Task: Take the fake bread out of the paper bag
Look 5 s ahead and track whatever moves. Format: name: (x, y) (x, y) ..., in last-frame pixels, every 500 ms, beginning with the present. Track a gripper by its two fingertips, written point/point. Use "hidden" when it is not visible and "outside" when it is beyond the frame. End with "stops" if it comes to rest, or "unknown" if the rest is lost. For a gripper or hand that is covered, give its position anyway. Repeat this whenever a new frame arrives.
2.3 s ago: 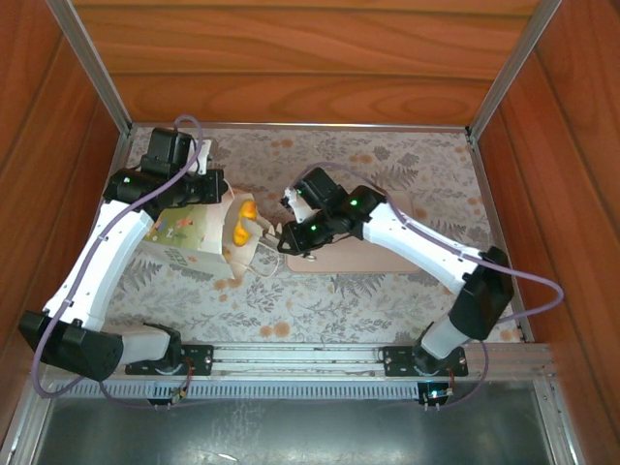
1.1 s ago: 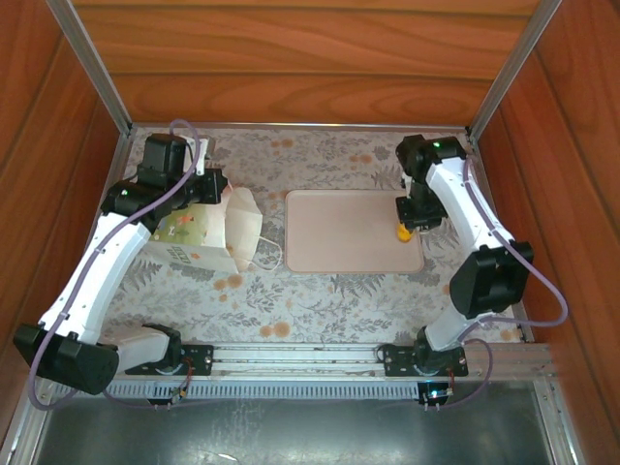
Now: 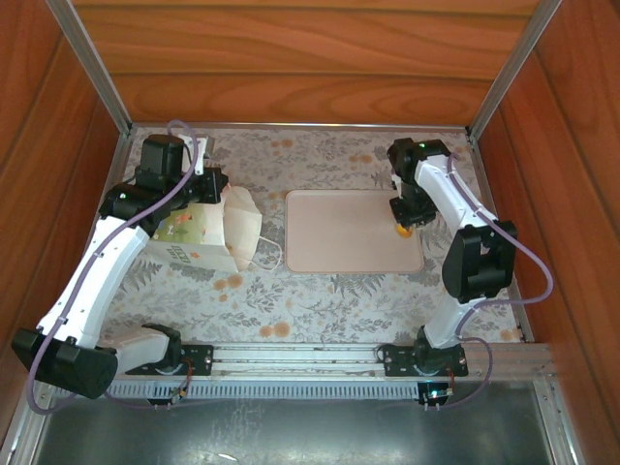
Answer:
white-tipped tongs: (410, 216) (411, 216) (405, 212) (377, 205) (327, 201) (323, 199) (321, 201) (308, 220) (273, 250) (248, 264) (235, 266)
long ridged bread: hidden hidden hidden hidden hidden (210, 245) (205, 250) (198, 258) stops
robot's left gripper: (227, 178)/(227, 178) (226, 179)/(226, 179) (225, 178)/(225, 178) (224, 178)/(224, 178) (222, 179)/(222, 179) (221, 178)/(221, 178) (212, 185)/(212, 185) (197, 187)/(197, 187) (194, 186)/(194, 186) (197, 183)/(197, 183) (200, 183)/(200, 183)
robot's right gripper: (409, 229)/(422, 225) (410, 228)/(424, 224) (407, 223)/(424, 218) (366, 217)/(380, 214) (324, 209)/(337, 206) (321, 207)/(334, 205) (318, 211)/(331, 209) (318, 239)/(328, 236) (285, 279)/(292, 269) (271, 271)/(276, 258) (259, 278)/(264, 263)

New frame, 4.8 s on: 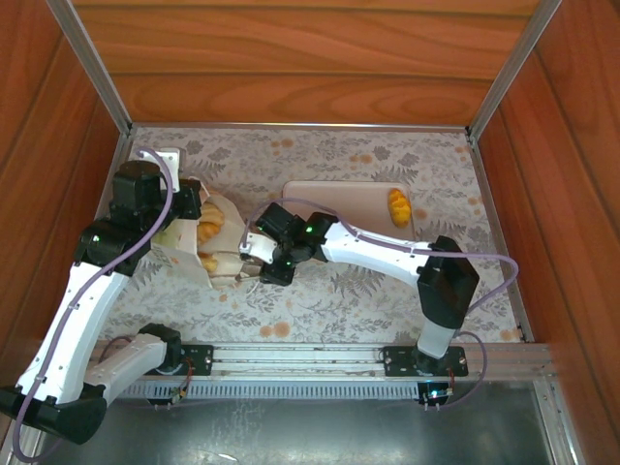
white-tipped tongs: (238, 268) (231, 262) (262, 246) (260, 247) (293, 258) (339, 252) (371, 256) (368, 237) (357, 231) (356, 227) (379, 213)
long ridged bread: (198, 258) (199, 254) (208, 241) (207, 241) (232, 240) (286, 215) (338, 227) (339, 227) (340, 227) (340, 224) (367, 208)
robot's right gripper: (263, 282)/(267, 267) (261, 271)/(265, 260) (273, 259)/(280, 254) (273, 260)/(280, 257) (302, 271)/(308, 269) (345, 268)/(350, 267) (366, 266)/(373, 271) (374, 251)/(386, 258) (359, 242)/(376, 239) (359, 242)/(372, 236) (379, 221)/(392, 219)

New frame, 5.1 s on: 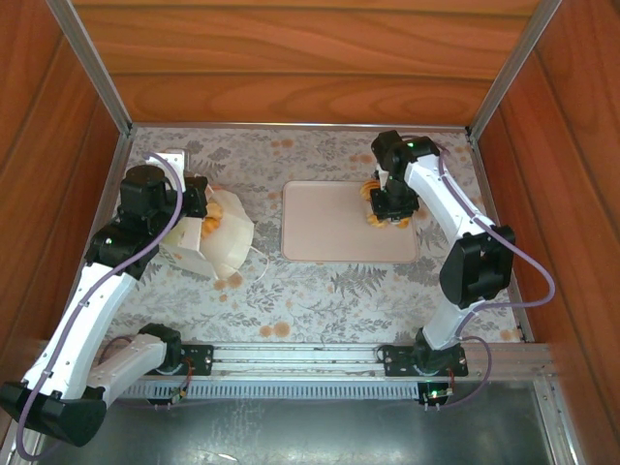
white-tipped tongs: (385, 210) (383, 211) (382, 211) (384, 209) (383, 210) (384, 210) (385, 208) (364, 210) (294, 222) (255, 232) (235, 228)
robot's left gripper: (204, 179)/(204, 179) (204, 178)/(205, 178) (205, 177)/(205, 177) (205, 177)/(205, 177) (206, 177)/(206, 177) (206, 177)/(206, 177) (206, 177)/(206, 177) (206, 178)/(206, 178) (195, 187)/(195, 187) (196, 181)/(196, 181) (200, 179)/(200, 179)
robot's right gripper: (380, 220)/(393, 219) (377, 222)/(391, 222) (376, 222)/(390, 222) (375, 217)/(391, 218) (376, 217)/(393, 218) (378, 222)/(393, 221) (377, 221)/(394, 221) (370, 209)/(386, 209) (304, 251)/(311, 241) (269, 255)/(275, 242) (256, 238)/(261, 221)

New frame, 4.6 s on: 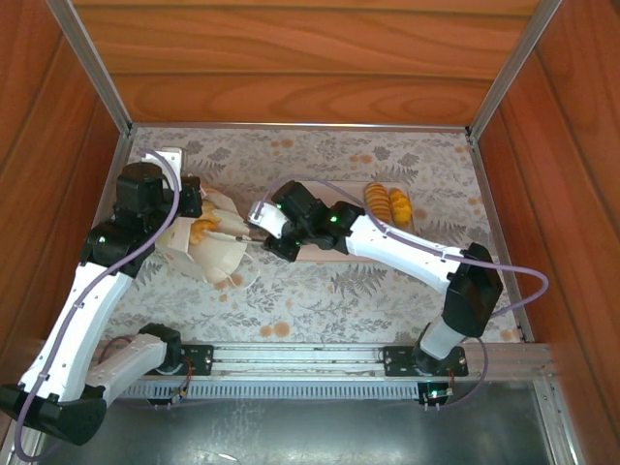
white-tipped tongs: (247, 233) (232, 227) (222, 223) (226, 224) (256, 228) (308, 228) (349, 230) (350, 242) (347, 254) (346, 243) (360, 243)
curved croissant: (204, 214) (205, 212) (204, 211) (203, 214) (226, 215) (279, 205) (322, 198) hidden hidden (333, 232) (346, 237)
robot's right gripper: (264, 248)/(270, 234) (255, 238)/(260, 222) (246, 232)/(251, 216) (251, 233)/(254, 222) (267, 241)/(270, 231) (310, 243)/(315, 234) (369, 243)/(376, 237) (364, 257)/(371, 250) (353, 277)/(363, 267) (351, 257)/(363, 248) (349, 251)/(358, 241)

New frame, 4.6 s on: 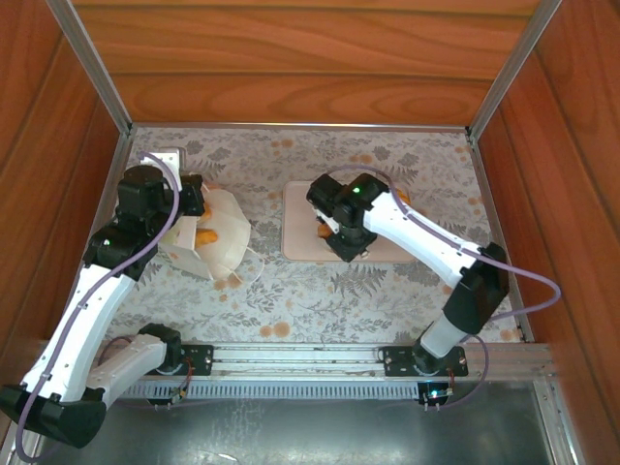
white-tipped tongs: (346, 240) (363, 243) (380, 246) (392, 248) (397, 247) (401, 246) (385, 237) (356, 225) (326, 212) (290, 231) (254, 252)
curved croissant: (333, 232) (349, 238) (365, 245) (377, 248) (381, 246) (386, 244) (389, 244) (390, 245) (392, 246) hidden hidden
robot's right gripper: (347, 254)/(359, 244) (351, 251)/(359, 243) (384, 257)/(392, 248) (400, 256)/(406, 247) (407, 255)/(413, 245) (412, 254)/(418, 244) (409, 256)/(417, 243) (389, 247)/(400, 236) (340, 232)/(347, 222) (311, 243)/(318, 236) (266, 269)/(273, 260)

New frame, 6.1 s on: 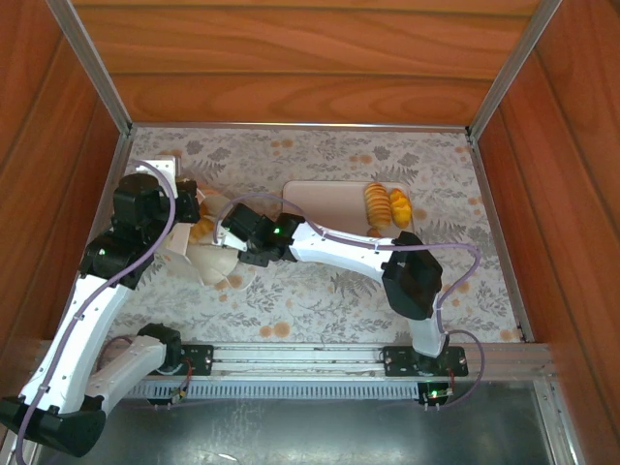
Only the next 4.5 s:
white-tipped tongs: (219, 245) (214, 245) (221, 249) (224, 252) (227, 254) (230, 257) (249, 255) (296, 251) (330, 249) (348, 248)
straight croissant: (197, 231) (197, 232) (200, 238) (202, 243) (205, 247) (208, 252) (220, 246) (264, 232) (304, 228) (332, 232)
robot's left gripper: (193, 183)/(193, 183) (194, 183)/(194, 183) (195, 183)/(195, 183) (195, 183)/(195, 183) (197, 183)/(197, 183) (197, 184)/(197, 184) (197, 183)/(197, 183) (207, 181)/(207, 181) stops
robot's right gripper: (248, 250)/(252, 233) (247, 253)/(250, 237) (253, 258)/(256, 248) (263, 276)/(272, 265) (251, 261)/(260, 246) (246, 272)/(253, 260) (257, 271)/(264, 263) (303, 267)/(310, 265) (343, 258)/(353, 259) (348, 261)/(362, 262)

